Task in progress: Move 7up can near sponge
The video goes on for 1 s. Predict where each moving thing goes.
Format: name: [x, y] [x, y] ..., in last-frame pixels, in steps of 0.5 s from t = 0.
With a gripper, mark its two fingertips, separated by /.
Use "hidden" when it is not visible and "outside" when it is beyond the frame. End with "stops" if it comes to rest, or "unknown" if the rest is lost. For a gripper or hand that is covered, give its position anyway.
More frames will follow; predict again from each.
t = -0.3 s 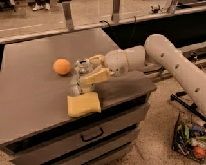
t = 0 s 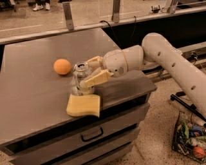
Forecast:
robot gripper: [80, 84]/[77, 67] [92, 93]/[81, 60] [109, 92]/[94, 52]

